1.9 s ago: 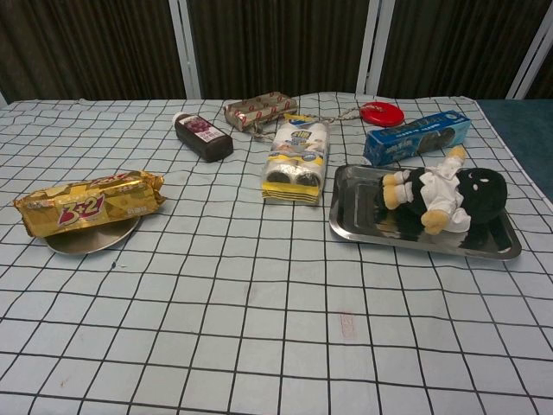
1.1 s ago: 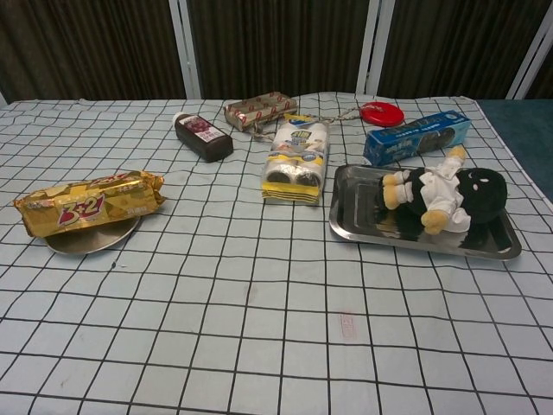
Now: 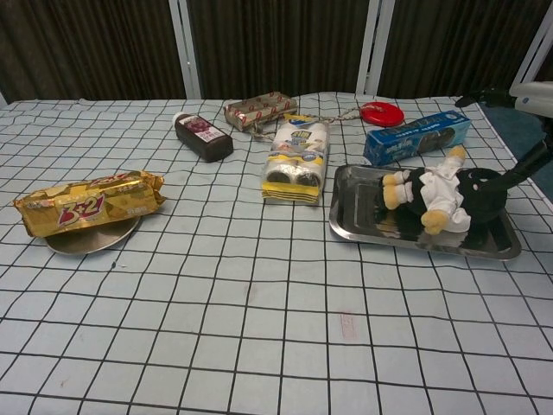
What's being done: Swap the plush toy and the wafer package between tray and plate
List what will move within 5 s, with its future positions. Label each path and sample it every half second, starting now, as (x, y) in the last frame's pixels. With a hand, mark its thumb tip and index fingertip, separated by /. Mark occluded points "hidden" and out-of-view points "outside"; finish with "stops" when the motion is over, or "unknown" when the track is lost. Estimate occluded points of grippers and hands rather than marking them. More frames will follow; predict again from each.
black and white plush toy: (446, 193) (446, 193) (446, 193) (452, 198) (434, 187) (326, 194) (276, 213) (255, 224) (262, 225) stops
right robot hand: (477, 188)/(456, 105) (450, 215)/(425, 144) (445, 218)/(429, 155) (448, 220)/(437, 167) (431, 210)/(419, 151) (334, 220)/(309, 153) (298, 233)/(266, 155) (317, 223)/(278, 133) (519, 156)/(503, 40) outside outside

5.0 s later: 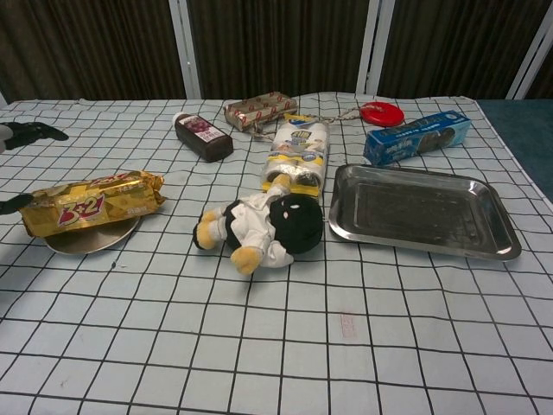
gold wafer package: (90, 203) (90, 203) (88, 205) (79, 186) (71, 193) (87, 254) (87, 283) (89, 278) (118, 279) (190, 288) (203, 309)
left robot hand: (31, 198)/(67, 137) (72, 215)/(104, 162) (93, 222)/(119, 171) (90, 200)/(109, 150) (74, 214)/(97, 148) (94, 273)/(125, 203) (94, 302)/(129, 233) (92, 300)/(143, 220) (120, 303)/(171, 218) (188, 309)/(234, 226) (188, 309)/(235, 220)

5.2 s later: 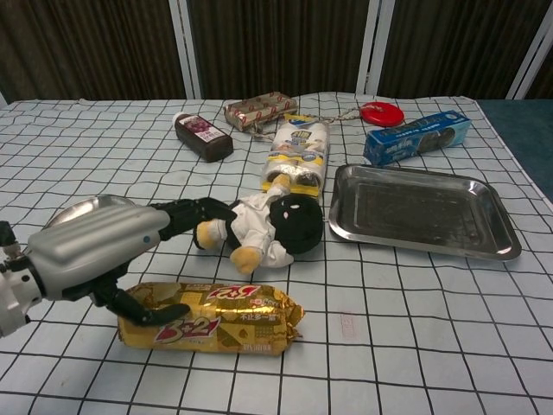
black and white plush toy: (262, 225) (262, 225) (262, 225) (263, 223) (251, 214) (199, 185) (112, 189) (94, 194) (103, 196) (100, 201) (101, 201)
left robot hand: (188, 309)/(236, 217) (187, 241)/(220, 158) (231, 246)/(259, 177) (238, 255)/(265, 186) (230, 241)/(246, 186) (184, 209)/(197, 156) (91, 210)/(112, 158) (73, 214)/(92, 167) (49, 223)/(101, 153) (31, 174)/(60, 112) outside

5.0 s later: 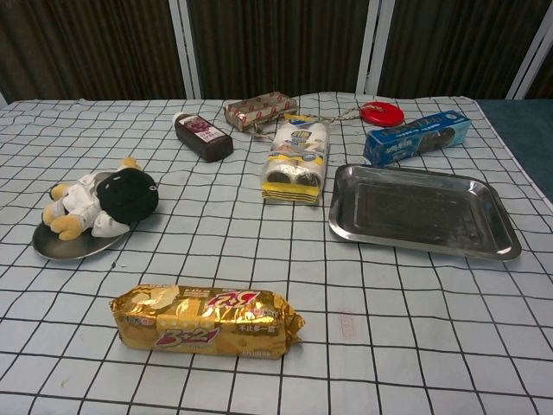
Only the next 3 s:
gold wafer package: (206, 321) (206, 321) (206, 321) (211, 330) (229, 236) (393, 129) (449, 152)
right robot hand: outside (339, 300)/(272, 185) (261, 357)/(207, 257) (233, 361)/(214, 298) (246, 260)/(241, 206) (398, 148)/(410, 97) (450, 168)/(457, 124)

